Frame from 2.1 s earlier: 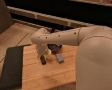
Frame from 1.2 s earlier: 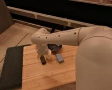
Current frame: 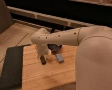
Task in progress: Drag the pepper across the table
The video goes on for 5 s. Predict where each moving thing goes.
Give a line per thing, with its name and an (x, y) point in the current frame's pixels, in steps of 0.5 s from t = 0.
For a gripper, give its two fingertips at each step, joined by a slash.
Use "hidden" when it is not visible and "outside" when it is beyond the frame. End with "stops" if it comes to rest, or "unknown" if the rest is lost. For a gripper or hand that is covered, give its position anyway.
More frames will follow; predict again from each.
robot's right gripper: (39, 60)/(50, 58) (38, 52)/(48, 50) (35, 48)/(45, 44) (36, 46)/(46, 43) (38, 46)/(46, 42) (36, 49)/(43, 45) (35, 50)/(42, 46) (34, 50)/(41, 45) (34, 50)/(40, 45) (32, 51)/(38, 46) (34, 52)/(39, 48)

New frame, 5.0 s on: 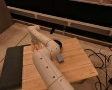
red chili pepper: (38, 50) (38, 50) (38, 50) (38, 50) (38, 50) (38, 50) (39, 49) (39, 49) (39, 49) (34, 50) (27, 52)
robot's right gripper: (34, 52)/(39, 48) (34, 53)/(39, 50) (34, 53)/(39, 50) (34, 53)/(39, 50) (36, 52)/(40, 48) (35, 52)/(39, 48) (37, 51)/(40, 48) (38, 50)/(39, 49) (38, 50)/(38, 50) (34, 51)/(34, 51) (26, 54)/(26, 54)

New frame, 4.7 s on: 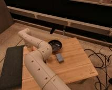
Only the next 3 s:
red chili pepper: (32, 50) (24, 53) (16, 55) stops
robot's right gripper: (31, 52)/(31, 52) (23, 56)/(23, 55) (16, 58)/(16, 56) (16, 58)/(16, 56) (16, 57)/(16, 57) (15, 59)/(17, 55) (15, 61)/(17, 53)

